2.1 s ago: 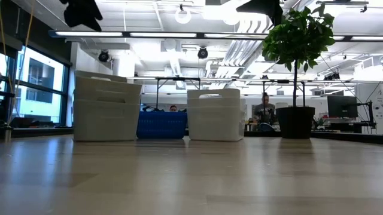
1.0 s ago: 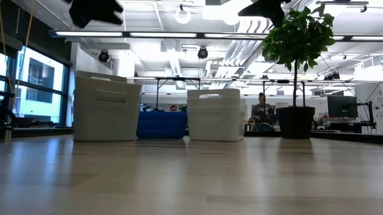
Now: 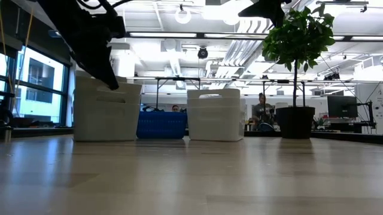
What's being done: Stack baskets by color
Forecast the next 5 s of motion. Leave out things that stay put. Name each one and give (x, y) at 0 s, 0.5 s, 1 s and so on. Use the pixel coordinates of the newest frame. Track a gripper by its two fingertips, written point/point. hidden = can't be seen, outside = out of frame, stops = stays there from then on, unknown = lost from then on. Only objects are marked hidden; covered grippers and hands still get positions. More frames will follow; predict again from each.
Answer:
large white basket: (107, 104) (109, 103) (112, 85) (111, 96) (111, 102) (111, 102) (111, 102) (111, 102) (96, 102) (93, 102) (93, 102)
stack of large white baskets: (106, 116) (108, 116) (109, 116) (109, 116) (109, 116) (109, 116) (109, 116) (109, 116) (95, 115) (92, 115) (92, 115)
robot's left gripper: (116, 89)/(118, 88) (119, 86)/(120, 86) (121, 68)/(121, 68) (120, 80)/(120, 80) (123, 65)/(125, 61) outside (124, 8)/(124, 5) (111, 72)/(111, 72) (89, 92)/(89, 92) (110, 56)/(110, 56) (133, 1)/(133, 1)
robot's right gripper: (234, 1)/(237, 16) (234, 1)/(237, 16) (235, 2)/(238, 17) (235, 3)/(238, 17) (235, 3)/(238, 17) outside/(237, 14) outside/(235, 11) (223, 16)/(228, 29) (218, 17)/(222, 31) (217, 23)/(223, 36) (225, 60)/(225, 61)

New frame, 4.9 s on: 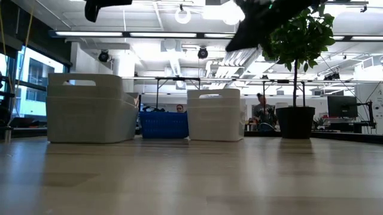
stack of small white baskets: (215, 115) (215, 115) (215, 115) (231, 115) (237, 115) (237, 115) (240, 115) (248, 115) (256, 115) stops
robot's left gripper: (132, 2)/(132, 2) (134, 2)/(135, 2) (134, 4)/(134, 4) (134, 3)/(134, 3) (134, 5)/(134, 5) (134, 5)/(134, 5) (134, 5)/(134, 5) (134, 5)/(134, 5) (136, 7)/(136, 7) (177, 42)/(177, 42) (184, 90)/(184, 90)
robot's right gripper: (226, 49)/(226, 49) (218, 96)/(218, 96) (231, 105)/(231, 105) (255, 105)/(255, 105) (271, 101)/(271, 101) (269, 91)/(269, 91) (250, 101)/(250, 101) (274, 105)/(274, 105) (294, 96)/(294, 96) (276, 62)/(276, 62) (271, 56)/(271, 56)

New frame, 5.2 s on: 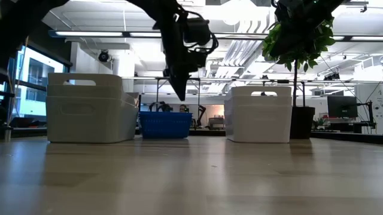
stack of blue baskets: (165, 125) (167, 125) (170, 125) (180, 125) (189, 125) (188, 125) (186, 125) stops
robot's left gripper: (181, 99)/(181, 99) (179, 111)/(179, 111) (187, 113)/(187, 113) (199, 111)/(199, 111) (197, 107)/(197, 107) (166, 112)/(166, 112) (161, 111)/(161, 111) (165, 95)/(165, 95) outside outside outside
robot's right gripper: (271, 56)/(271, 56) (269, 55)/(269, 55) (268, 54)/(268, 54) (268, 54)/(268, 54) (268, 54)/(268, 54) (267, 53)/(267, 53) (268, 54)/(268, 54) (268, 54)/(268, 54) (264, 49)/(264, 49) (250, 15)/(250, 15) outside

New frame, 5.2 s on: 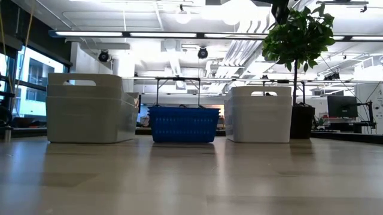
robot's left gripper: outside outside outside (99, 3)/(99, 3) (94, 20)/(94, 20) (97, 46)/(97, 46) stops
robot's right gripper: outside outside (251, 7)/(251, 7) (253, 11)/(253, 11) (252, 9)/(252, 9) (252, 8)/(252, 8) (256, 5)/(256, 5) outside (294, 27)/(294, 27) (311, 32)/(311, 32) (313, 37)/(313, 37)

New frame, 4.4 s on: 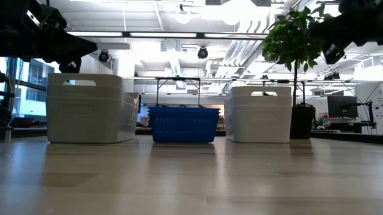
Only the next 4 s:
robot's right gripper: (308, 32)/(308, 32) (314, 38)/(314, 38) (311, 39)/(311, 39) (312, 53)/(312, 53) (306, 58)/(306, 58) (310, 57)/(310, 57) stops

